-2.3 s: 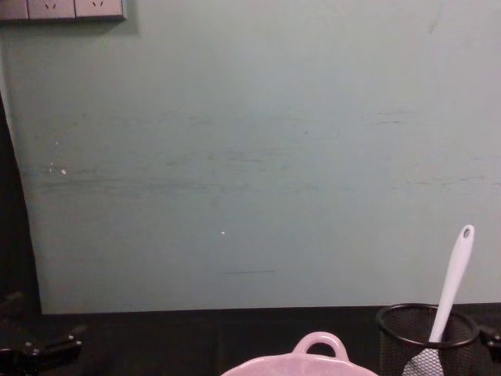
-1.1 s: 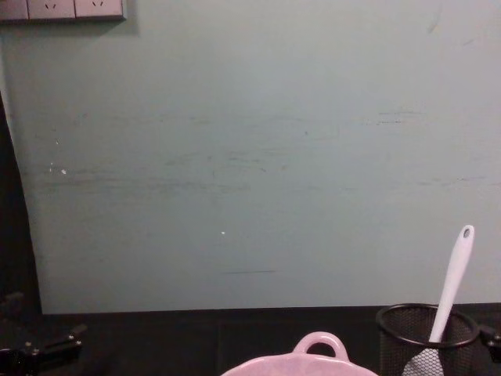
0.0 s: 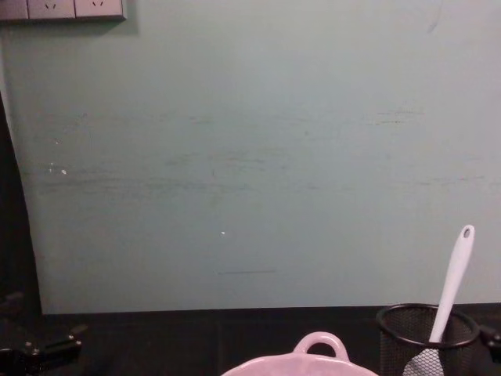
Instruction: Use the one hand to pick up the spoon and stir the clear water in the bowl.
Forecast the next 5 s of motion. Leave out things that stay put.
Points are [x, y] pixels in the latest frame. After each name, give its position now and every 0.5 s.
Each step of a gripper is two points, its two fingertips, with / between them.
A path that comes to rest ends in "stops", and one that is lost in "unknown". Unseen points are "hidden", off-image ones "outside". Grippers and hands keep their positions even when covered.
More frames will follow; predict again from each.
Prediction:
white silicone spatula: [438, 331] [438, 331] [438, 331] [438, 331] [438, 331] [438, 330] [441, 315] [437, 281] [432, 245] [427, 208] [411, 207]
robot's right gripper: [488, 334]/outside outside [491, 279]/outside [444, 255]/[482, 281] [429, 237]/[460, 263] [436, 242]/[452, 256] [452, 236]/[457, 239] [437, 172]/[443, 172] [418, 127]/[424, 126] stops

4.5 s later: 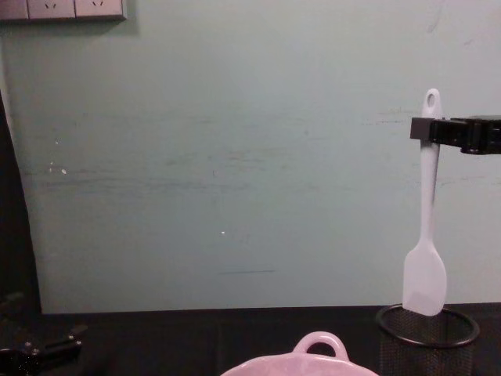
white silicone spatula: [427, 208] [411, 207] [396, 206] [322, 252] [288, 309] [269, 335] [290, 323] [320, 320] [291, 335] [266, 340] [285, 329]
robot's right gripper: [418, 128]/[424, 127] [418, 128]/[424, 127] [404, 124]/[410, 123] [299, 154]/[305, 153] [270, 229]/[276, 226] [257, 252]/[264, 249] [276, 245]/[282, 243] [315, 239]/[321, 237] [279, 258]/[286, 255] [242, 255]/[249, 252] [287, 241]/[294, 239]

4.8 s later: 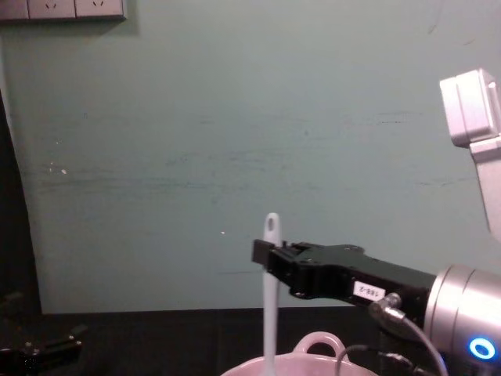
white silicone spatula: [270, 331] [306, 328] [307, 334] [270, 342] [285, 329] [317, 325] [300, 342] [264, 351] [295, 336] [334, 327] [301, 339]
robot's right gripper: [259, 249]/[266, 247] [315, 235]/[322, 233] [293, 252]/[300, 249] [248, 261]/[255, 258] [277, 246]/[284, 244] [321, 238]/[328, 236] [280, 257]/[287, 254] [234, 269]/[242, 266] [286, 256]/[293, 254] [323, 241]/[330, 239] [264, 258]/[271, 255]

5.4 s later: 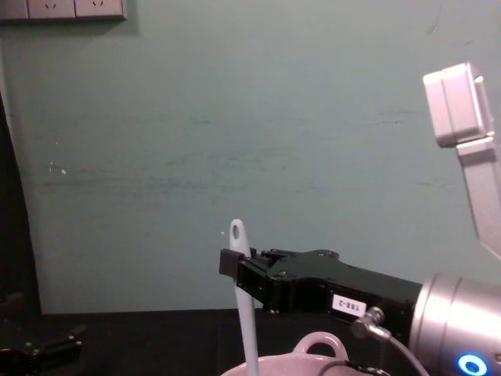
white silicone spatula: [250, 345] [285, 318] [315, 308] [281, 334] [252, 333] [292, 317] [309, 319] [285, 333] [281, 325] [300, 318] [297, 316]
robot's right gripper: [226, 260]/[234, 257] [265, 237]/[272, 235] [304, 230]/[311, 227] [249, 254]/[256, 250] [227, 248]/[235, 245] [280, 237]/[287, 236] [305, 236]/[312, 234] [245, 256]/[253, 253] [236, 254]/[244, 252] [286, 233]/[293, 231] [269, 248]/[276, 245]

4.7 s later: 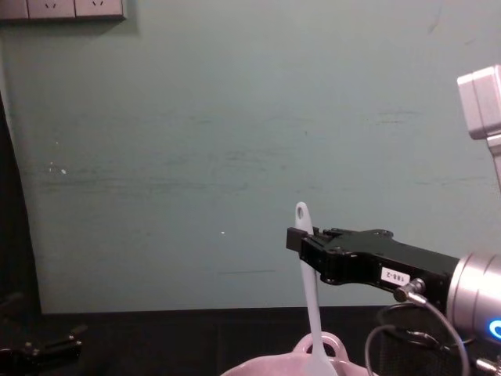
white silicone spatula: [315, 315] [285, 317] [254, 319] [309, 241] [368, 207] [406, 218] [421, 267] [426, 307] [429, 318] [432, 329] [434, 333]
robot's right gripper: [293, 236]/[300, 233] [244, 253]/[252, 250] [232, 232]/[240, 229] [291, 139]/[299, 138] [356, 118]/[363, 118] [392, 128]/[398, 128] [409, 188]/[414, 188] [420, 228]/[425, 229] [422, 236]/[426, 238] [425, 256]/[445, 265] [436, 264]/[475, 277]

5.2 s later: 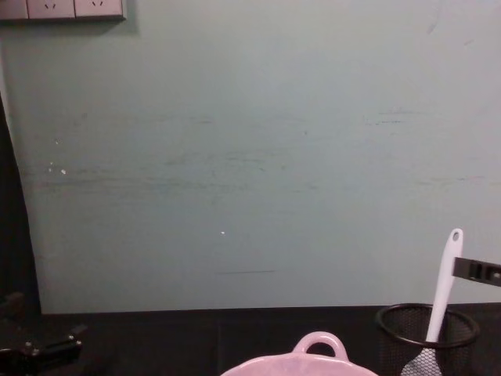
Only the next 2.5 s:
robot's right gripper: [457, 267]/outside outside [496, 319]/outside [488, 339]/outside stops

